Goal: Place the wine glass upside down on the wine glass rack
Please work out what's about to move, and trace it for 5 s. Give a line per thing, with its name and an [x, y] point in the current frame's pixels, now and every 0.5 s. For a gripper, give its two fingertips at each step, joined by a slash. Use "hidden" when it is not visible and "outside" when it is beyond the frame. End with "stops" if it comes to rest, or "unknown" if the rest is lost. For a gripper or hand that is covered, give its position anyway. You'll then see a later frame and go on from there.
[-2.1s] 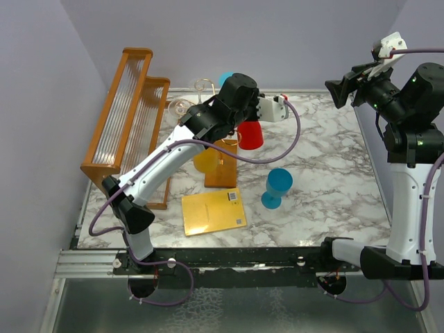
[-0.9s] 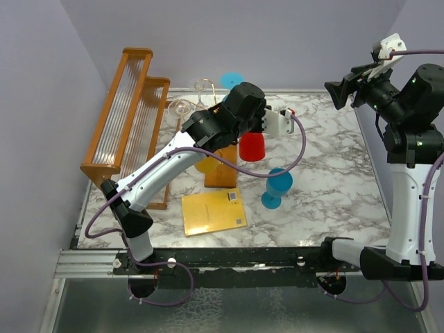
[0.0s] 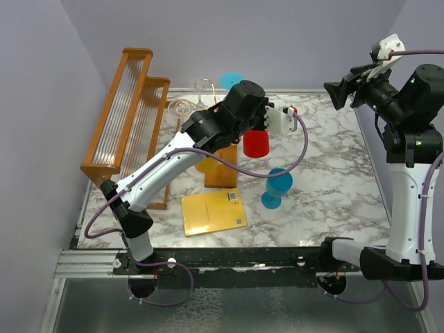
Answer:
red wine glass: [256, 134] [257, 132] [254, 132] [249, 130] [248, 126] [248, 123] stops
blue wine glass: [277, 187] [277, 187] [277, 187] [277, 187] [277, 187] [277, 187] [277, 187] [278, 188] [296, 155] [320, 103] [311, 71]
robot's left gripper: [254, 105]/[254, 106] [255, 104]/[255, 105] [251, 104]/[251, 105] [249, 106]/[249, 110] [246, 105]/[247, 113] [238, 103]/[241, 119] [208, 82]/[222, 115] [202, 82]/[217, 114] [199, 77]/[218, 109] [196, 66]/[221, 90] [206, 63]/[231, 80]
robot's right gripper: [326, 83]/[350, 69] [325, 83]/[349, 70] [325, 84]/[350, 70] [325, 86]/[349, 72] [319, 101]/[341, 87] [289, 141]/[301, 126] [280, 172]/[287, 159] [283, 175]/[284, 172] [293, 156]/[294, 156] [337, 88]/[338, 87] [332, 61]/[334, 60]

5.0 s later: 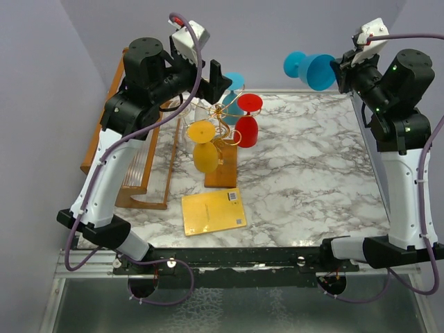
blue wine glass: [311, 71] [297, 71] [287, 77] [282, 82] [281, 84] [271, 85] [252, 70] [266, 93] [265, 125] [258, 151] [250, 150]
robot's left gripper: [206, 63]/[231, 80] [221, 74]/[241, 87] [235, 74]/[251, 81] [242, 76]/[248, 79] [245, 78]/[246, 78] [234, 75]/[234, 75] [210, 54]/[211, 54] [228, 65]/[229, 66] [254, 111]/[255, 111] [252, 122]/[252, 122] [247, 123]/[247, 123]
robot's right gripper: [332, 61]/[333, 60] [318, 62]/[319, 61] [310, 63]/[311, 62] [305, 68]/[305, 67] [304, 69]/[305, 68] [298, 82]/[313, 63] [310, 76]/[340, 53] [329, 64]/[366, 49] [328, 68]/[364, 53] [325, 71]/[359, 57] [324, 73]/[358, 59]

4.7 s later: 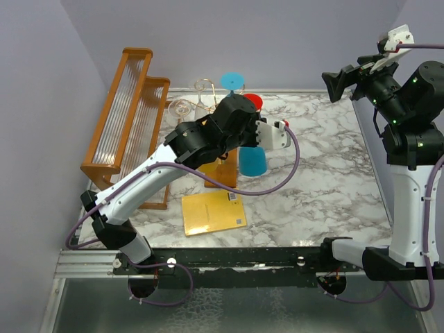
blue wine glass: [253, 151] [248, 150] [245, 148] [242, 147] [239, 149] [236, 151] [232, 155] [231, 159] [231, 161] [234, 162] [236, 163]
robot's left gripper: [248, 123]/[248, 123] [245, 123]/[245, 123] [240, 121]/[240, 122] [237, 119]/[237, 120] [233, 121]/[234, 122] [233, 124]/[233, 125] [229, 126]/[229, 127] [228, 131]/[228, 132] [229, 133]/[229, 133] [233, 134]/[233, 135] [237, 134]/[237, 135]

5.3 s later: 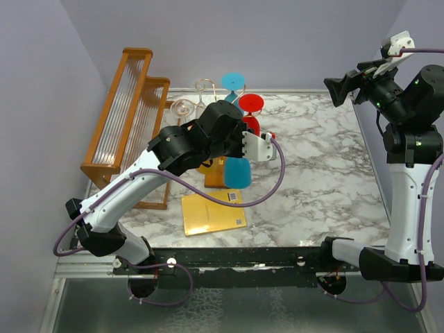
blue wine glass: [237, 163] [236, 155] [235, 149] stops
robot's left gripper: [238, 134]/[238, 137] [239, 134]/[239, 141] [242, 136]/[242, 148] [222, 110]/[231, 135] [129, 76]/[163, 89] [91, 85]/[129, 87] [94, 101]/[130, 101] [96, 107]/[133, 109] [99, 110]/[135, 112] [104, 110]/[139, 113] [106, 110]/[142, 114]
robot's right gripper: [326, 79]/[357, 64] [326, 79]/[357, 64] [326, 80]/[357, 65] [319, 98]/[345, 82] [323, 120]/[348, 105] [324, 115]/[352, 104] [328, 119]/[359, 108] [337, 117]/[373, 105] [337, 121]/[372, 110] stops

